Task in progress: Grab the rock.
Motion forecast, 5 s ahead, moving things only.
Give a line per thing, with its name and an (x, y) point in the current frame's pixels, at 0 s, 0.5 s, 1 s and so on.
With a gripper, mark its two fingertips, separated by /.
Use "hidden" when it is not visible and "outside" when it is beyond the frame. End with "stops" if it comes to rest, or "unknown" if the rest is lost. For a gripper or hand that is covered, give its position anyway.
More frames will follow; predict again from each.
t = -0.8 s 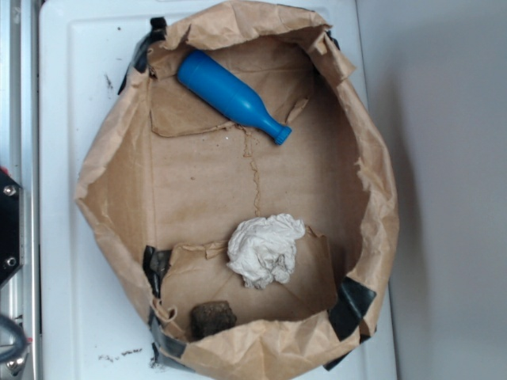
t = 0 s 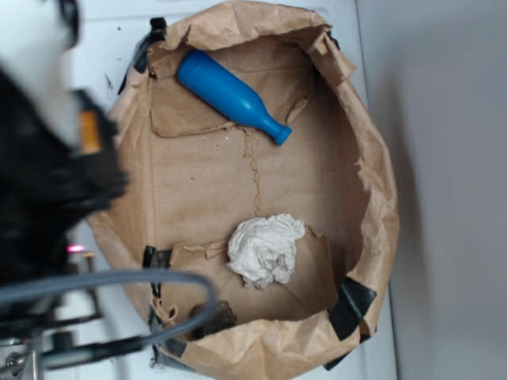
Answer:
black robot gripper: outside outside (238, 257)/(230, 178) (251, 253)/(238, 184) (269, 272)/(245, 216) (263, 282)/(243, 224) (249, 296)/(233, 238) (224, 316)/(210, 262) (222, 330)/(208, 277) (227, 341)/(212, 290) (227, 341)/(211, 290)

